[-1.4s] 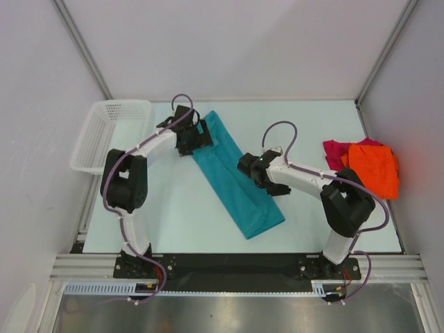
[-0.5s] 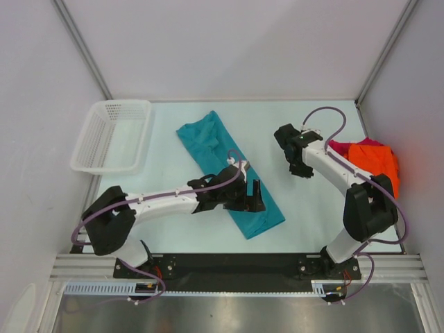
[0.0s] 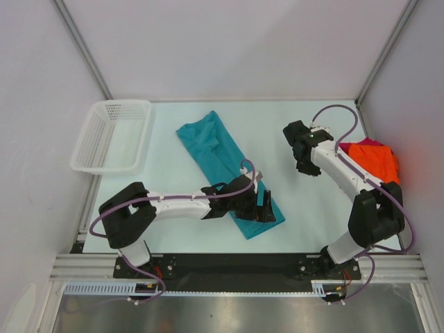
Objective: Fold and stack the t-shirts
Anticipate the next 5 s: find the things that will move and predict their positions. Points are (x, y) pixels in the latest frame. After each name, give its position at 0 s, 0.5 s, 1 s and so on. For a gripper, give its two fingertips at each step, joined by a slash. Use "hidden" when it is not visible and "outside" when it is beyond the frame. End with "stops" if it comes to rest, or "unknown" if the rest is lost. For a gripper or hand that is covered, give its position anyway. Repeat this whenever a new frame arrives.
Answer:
teal t-shirt: (230, 174) (229, 178) (227, 181) (225, 183) (224, 184) stops
robot's left gripper: (255, 217)/(275, 220) (257, 227)/(276, 228) (240, 237)/(259, 234) (216, 244)/(235, 239) (200, 240)/(219, 232) (215, 228)/(238, 226) (234, 237)/(256, 236) (220, 246)/(239, 241) (197, 245)/(218, 238) (182, 241)/(203, 234) (182, 243)/(204, 237)
robot's right gripper: (311, 173)/(314, 174) (317, 163)/(321, 164) (317, 164)/(321, 165) (305, 167)/(309, 168) (300, 170)/(304, 170) (297, 173)/(301, 173) (302, 175)/(306, 175) (304, 173)/(308, 174) (286, 169)/(290, 169) (238, 131)/(244, 131) (232, 141)/(236, 141)

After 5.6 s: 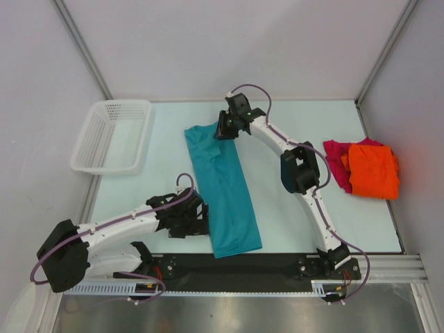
robot's left gripper: (185, 236)/(208, 233) (184, 234)/(207, 232) (184, 234)/(207, 232) (184, 234)/(207, 231) (185, 233)/(208, 231) (186, 233)/(209, 231) (187, 232)/(209, 230) (188, 232)/(211, 229) (204, 230)/(225, 231) (214, 237)/(234, 240) (206, 241)/(226, 243)
robot's right gripper: (215, 138)/(219, 139) (213, 135)/(217, 136) (218, 135)/(222, 136) (221, 140)/(221, 140) (222, 139)/(222, 139) (226, 129)/(226, 129) (230, 124)/(232, 124) (232, 136)/(235, 136) (250, 161)/(252, 161) (252, 201)/(257, 201) (252, 219)/(258, 219)

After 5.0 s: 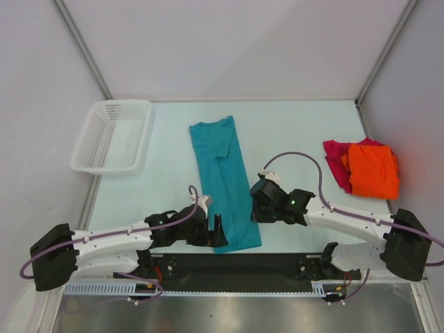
robot's left gripper: (207, 241)/(227, 242) (206, 240)/(226, 242) (214, 236)/(234, 237) (212, 237)/(232, 239) (210, 238)/(230, 240) (212, 242)/(233, 243) (217, 250)/(235, 251) (216, 252)/(226, 253) (214, 251)/(234, 252) (213, 242)/(230, 243) (200, 235)/(216, 234)
robot's right gripper: (252, 217)/(257, 217) (258, 232)/(265, 232) (259, 238)/(266, 238) (257, 240)/(264, 241) (250, 237)/(256, 238) (250, 237)/(256, 238) (252, 237)/(256, 238) (258, 238)/(258, 238) stops

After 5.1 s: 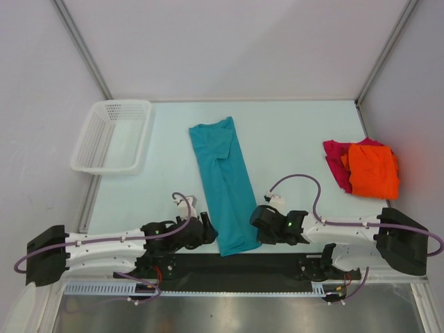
teal t-shirt: (226, 185) (226, 185) (226, 185) (227, 186) (226, 187) (223, 190) (221, 191) (220, 182) (222, 176) (222, 172) (222, 172)
robot's left gripper: (201, 235)/(216, 233) (212, 241)/(225, 238) (218, 244)/(227, 241) (227, 245)/(231, 243) (223, 246)/(223, 246) (213, 243)/(213, 243) (202, 239)/(202, 239) (202, 221)/(202, 221) (203, 203)/(203, 203) (205, 186)/(205, 186) (201, 190)/(210, 186)
robot's right gripper: (259, 239)/(259, 239) (259, 239)/(259, 239) (260, 239)/(260, 239) (262, 239)/(262, 239) (261, 239)/(261, 239) (246, 246)/(246, 246) (243, 240)/(243, 240) (244, 217)/(244, 217) (243, 195)/(243, 195) (242, 184)/(242, 184) (240, 179)/(244, 179)

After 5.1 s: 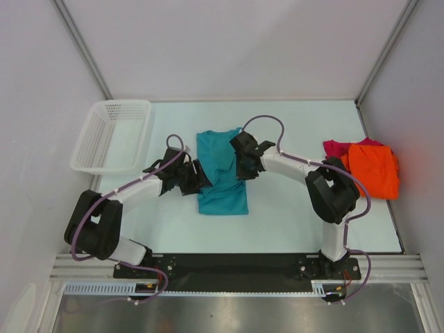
robot's left gripper: (200, 191)/(211, 185) (196, 190)/(214, 182) (192, 194)/(210, 186) (189, 204)/(207, 196) (189, 205)/(207, 197) (189, 204)/(207, 196) (189, 204)/(207, 196) (190, 188)/(209, 182) (191, 193)/(210, 187) (187, 196)/(207, 191) (186, 197)/(205, 192)
robot's right gripper: (239, 178)/(243, 178) (237, 170)/(241, 170) (243, 181)/(247, 181) (244, 194)/(247, 194) (243, 196)/(246, 196) (237, 189)/(240, 189) (238, 190)/(241, 190) (231, 198)/(234, 197) (233, 197)/(236, 197) (224, 187)/(227, 187) (227, 179)/(229, 179)

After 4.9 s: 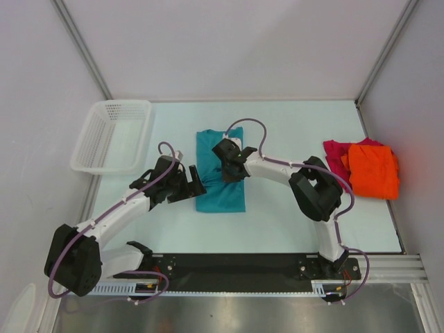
robot's left gripper: (186, 197)/(205, 191) (186, 197)/(205, 192) (185, 198)/(205, 193) (185, 199)/(205, 194) (184, 204)/(204, 199) (184, 208)/(204, 203) (192, 205)/(211, 202) (196, 206)/(211, 204) (201, 207)/(210, 205) (206, 207)/(207, 207) (206, 207)/(207, 207)
robot's right gripper: (227, 181)/(230, 181) (226, 172)/(229, 172) (239, 173)/(241, 173) (241, 174)/(243, 174) (245, 188)/(249, 188) (242, 209)/(246, 208) (245, 209)/(249, 208) (249, 209)/(253, 209) (249, 208)/(253, 207) (247, 203)/(251, 203) (245, 203)/(249, 203)

